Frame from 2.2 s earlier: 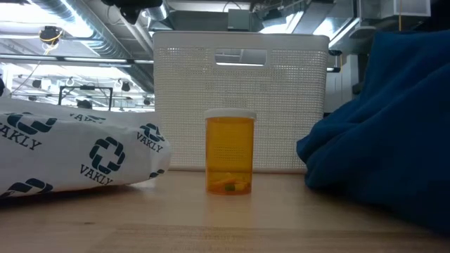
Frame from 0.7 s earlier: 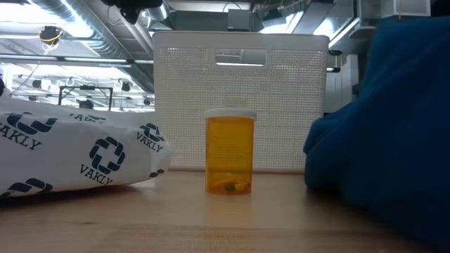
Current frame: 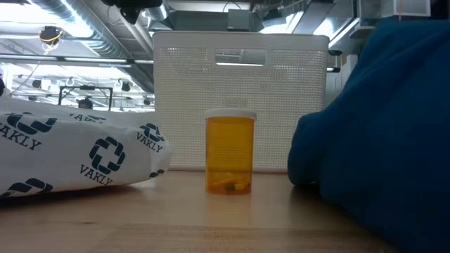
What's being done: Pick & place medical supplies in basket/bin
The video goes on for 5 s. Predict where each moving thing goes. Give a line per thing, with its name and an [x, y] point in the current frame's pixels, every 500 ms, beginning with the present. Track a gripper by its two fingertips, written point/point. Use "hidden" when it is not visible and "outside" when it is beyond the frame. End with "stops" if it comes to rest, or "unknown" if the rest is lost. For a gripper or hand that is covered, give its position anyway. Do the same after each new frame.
blue folded cloth: [390, 134] [387, 141] [385, 112] [384, 83] [383, 50] [379, 8] [351, 0] [297, 1] [251, 10] [242, 39] [239, 73]
robot's right gripper: outside outside outside [430, 93]/[431, 95] [416, 23]/[416, 27] outside outside outside outside [246, 41]/[246, 41] [239, 72]/[239, 73]

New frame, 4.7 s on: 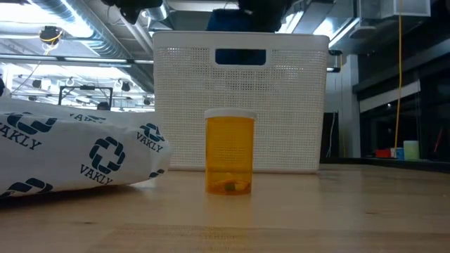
blue folded cloth: [241, 53] [237, 86] [233, 105] [229, 120] [226, 126] stops
robot's right gripper: [244, 51]/[244, 51] [238, 86]/[238, 87] [242, 111]/[242, 112] [245, 127]/[246, 128] [240, 130]/[241, 131] [243, 129]/[244, 131] [238, 113]/[240, 116] [238, 88]/[240, 94] [237, 46]/[240, 57] [271, 5]/[272, 18] outside/[313, 14]

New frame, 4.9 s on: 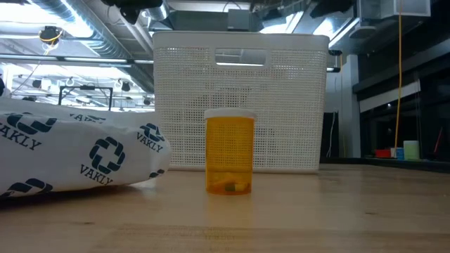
robot's left gripper: [160, 3]/[160, 2] [160, 3]/[160, 2] [160, 3]/[160, 2] [160, 3]/[160, 2] [160, 2]/[160, 2] [161, 2]/[160, 1] outside outside outside outside outside
robot's right gripper: outside/[309, 12] [338, 3]/[319, 25] outside/[321, 23] stops

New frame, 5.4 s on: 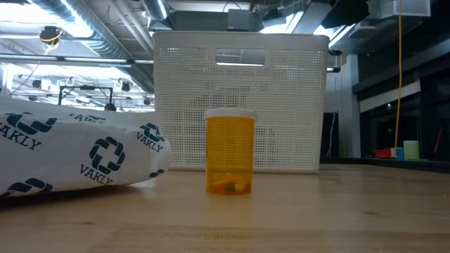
orange pill bottle with white cap: [229, 151] [229, 151] [229, 151] [229, 151] [229, 151] [229, 151] [229, 151] [229, 151] [229, 151] [223, 151] [217, 150]
robot's left gripper: outside outside outside outside outside [132, 30]/[131, 29] [75, 9]/[74, 8] [56, 15]/[54, 14] stops
robot's right gripper: outside/[321, 23] outside/[320, 20] outside/[310, 3] outside/[309, 6] outside/[326, 26] outside/[310, 27] outside/[287, 11] [282, 49]/[264, 64] [252, 115]/[244, 119] [236, 137]/[232, 139] [220, 134]/[221, 137]

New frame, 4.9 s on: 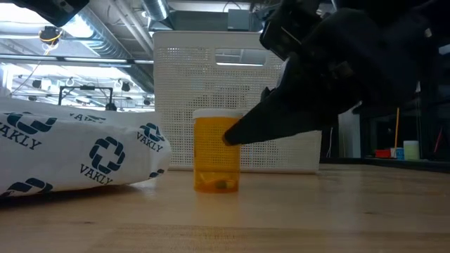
orange pill bottle with white cap: [217, 150] [214, 150] [212, 150] [207, 134] [204, 121] hidden hidden hidden [254, 21] hidden hidden
robot's left gripper: [55, 16]/[55, 15] [55, 16]/[55, 15] [55, 16]/[55, 16] [55, 16]/[55, 16] [55, 17]/[54, 17] [105, 20]/[105, 20] [113, 19]/[113, 19] [128, 28]/[128, 28] [133, 50]/[133, 50] [136, 48]/[136, 48] [149, 57]/[149, 57]
robot's right gripper: [224, 137]/[223, 139] [219, 128]/[218, 134] [200, 147]/[204, 149] [190, 142]/[195, 145] [187, 96]/[189, 107] outside outside outside/[240, 6] [246, 24]/[248, 29] [247, 36]/[249, 42] [247, 73]/[251, 78]

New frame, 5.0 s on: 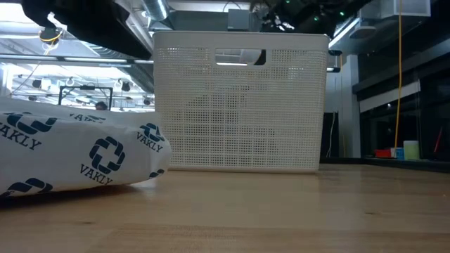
robot's left gripper: [149, 57]/[149, 57] [149, 61]/[149, 61] [148, 62]/[148, 62] [148, 62]/[148, 62] [146, 63]/[146, 63] [145, 62]/[145, 62] [133, 34]/[133, 34] outside outside [65, 19]/[57, 2] [52, 49]/[49, 30]
robot's right gripper: [247, 73]/[251, 78] [236, 81]/[240, 85] [236, 109]/[240, 112] [236, 118]/[240, 121] [238, 106]/[242, 111] [234, 69]/[238, 75] [247, 30]/[249, 35] [280, 22]/[279, 27] [302, 9]/[301, 10] [314, 44]/[314, 44] [318, 56]/[317, 56]

